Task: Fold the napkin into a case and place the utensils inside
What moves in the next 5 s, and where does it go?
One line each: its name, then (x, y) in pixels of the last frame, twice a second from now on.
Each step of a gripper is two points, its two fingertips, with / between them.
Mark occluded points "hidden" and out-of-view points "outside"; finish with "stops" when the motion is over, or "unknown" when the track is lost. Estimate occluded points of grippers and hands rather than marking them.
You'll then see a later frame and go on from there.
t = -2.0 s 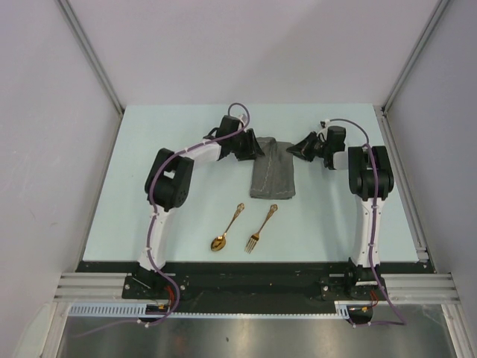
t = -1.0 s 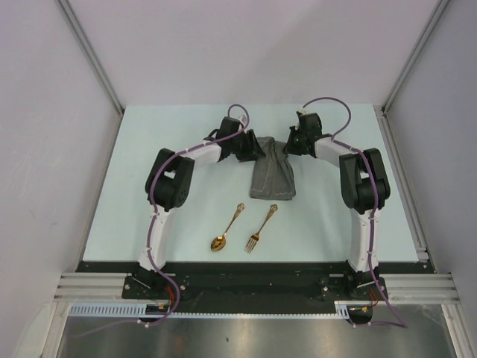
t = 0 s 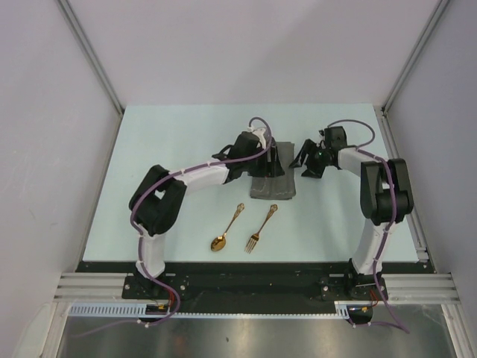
robot's left gripper: (268, 173)/(284, 174) (286, 185)/(303, 192) (287, 188)/(299, 195) (290, 193)/(290, 193) (284, 188)/(284, 188) (285, 191)/(285, 191) (289, 191)/(289, 191) (296, 190)/(296, 190) (287, 195)/(287, 195) (280, 194)/(280, 194) (279, 196)/(279, 196)
robot's right gripper: (290, 167)/(302, 174) (317, 174)/(328, 185) (323, 183)/(333, 194) (313, 178)/(323, 191) (291, 168)/(299, 181) (284, 163)/(290, 171) (289, 166)/(289, 166) (298, 169)/(298, 169) (287, 164)/(287, 164) (282, 165)/(282, 165) (285, 156)/(290, 157)

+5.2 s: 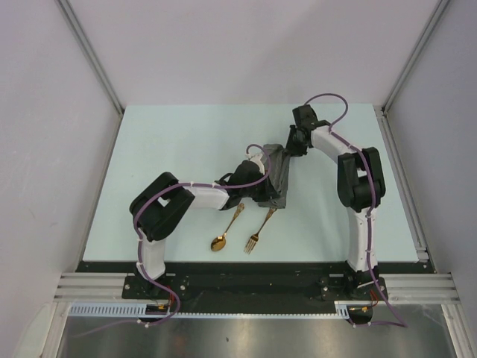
grey cloth napkin: (274, 177) (276, 173) (278, 168) (276, 170) (278, 172) (278, 172) (278, 172) (274, 174) (271, 175) stops
robot's left gripper: (279, 196)/(279, 196) (287, 185)/(287, 185) (286, 186)/(286, 186) (279, 193)/(279, 193) (278, 196)/(278, 196) (278, 196)/(278, 196) (278, 196)/(278, 196) (278, 196)/(278, 196) (272, 194)/(272, 194) (264, 195)/(264, 195) (262, 196)/(263, 196)
robot's right gripper: (286, 154)/(290, 155) (293, 144)/(293, 144) (296, 145)/(297, 146) (286, 134)/(288, 135) (283, 139)/(291, 141) (304, 148)/(315, 154) (299, 150)/(304, 155) (292, 142)/(292, 142) (281, 142)/(281, 142) (271, 142)/(272, 143) (271, 148)/(277, 151)

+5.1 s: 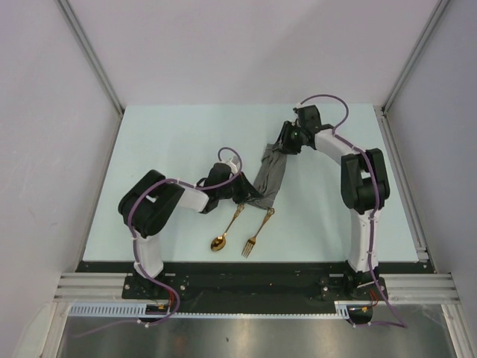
robot's left gripper: (262, 196)/(263, 195) (261, 196)/(261, 195) (260, 196)/(261, 195) (260, 196)/(261, 195) (254, 197)/(261, 193) (252, 165)/(254, 165) (252, 186)/(254, 185) (269, 183)/(270, 182) (254, 178)/(258, 176) (260, 157)/(264, 155) (252, 150)/(259, 146)
robot's right gripper: (273, 150)/(278, 152) (284, 159)/(295, 163) (278, 166)/(291, 172) (269, 168)/(273, 170) (266, 168)/(266, 168) (267, 164)/(267, 164) (266, 165)/(266, 165) (267, 160)/(267, 160) (269, 170)/(269, 170) stops

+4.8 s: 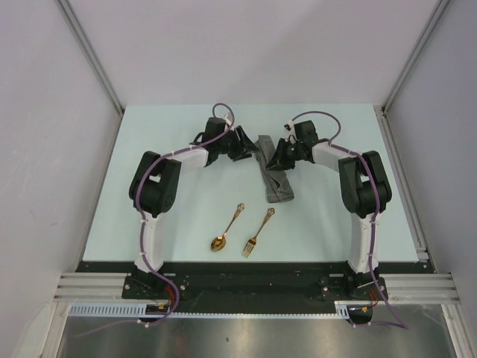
robot's left gripper: (252, 155)/(259, 150) (253, 152)/(259, 147) (258, 145)/(258, 145) (258, 145)/(262, 142) (255, 148)/(264, 142) (254, 147)/(265, 140) (255, 141)/(267, 134) (254, 145)/(268, 137) (254, 148)/(265, 142) (262, 142)/(264, 141) (265, 140)/(265, 140)
robot's right gripper: (267, 168)/(267, 168) (267, 168)/(267, 169) (268, 170)/(269, 170) (267, 169)/(268, 169) (267, 171)/(268, 172) (267, 171)/(267, 171) (266, 171)/(266, 171) (266, 171)/(266, 171) (266, 172)/(266, 172) (266, 171)/(266, 171) (263, 158)/(271, 159)

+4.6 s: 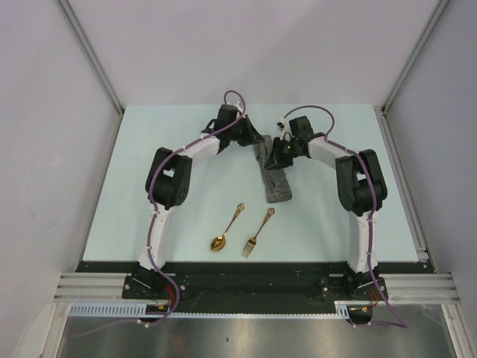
robot's left gripper: (264, 140)/(264, 140) (265, 139)/(265, 139) (265, 138)/(265, 138) (264, 139)/(264, 139) (264, 139)/(264, 139) (265, 139)/(265, 139) (262, 141)/(266, 138) (257, 145)/(259, 145) (260, 149)/(265, 149) stops
robot's right gripper: (265, 168)/(266, 168) (263, 150)/(272, 151) (264, 152)/(270, 152) (266, 147)/(275, 147) (262, 145)/(269, 144) (261, 146)/(266, 146) (265, 146)/(265, 146) (270, 147)/(270, 147) (271, 145)/(271, 145) (270, 146)/(270, 146) (267, 148)/(267, 148)

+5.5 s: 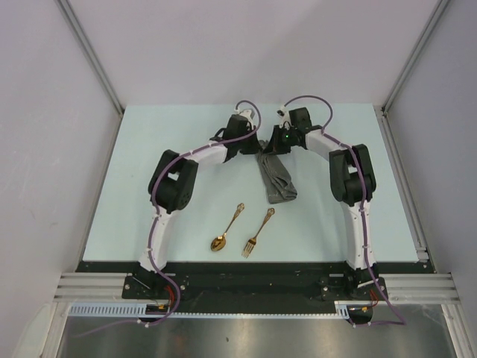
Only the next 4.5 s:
robot's left gripper: (262, 149)/(262, 149) (260, 150)/(260, 150) (259, 147)/(259, 147) (260, 149)/(260, 149) (255, 152)/(259, 151) (250, 153)/(256, 152) (250, 148)/(254, 147) (243, 157)/(246, 156) (237, 147)/(239, 146) (237, 148)/(239, 147)
robot's right gripper: (264, 154)/(264, 154) (259, 155)/(259, 155) (257, 152)/(259, 154) (260, 154)/(264, 158) (263, 153)/(267, 157) (264, 152)/(266, 154) (263, 148)/(265, 150) (258, 150)/(262, 153) (252, 153)/(258, 154) (249, 154)/(258, 153)

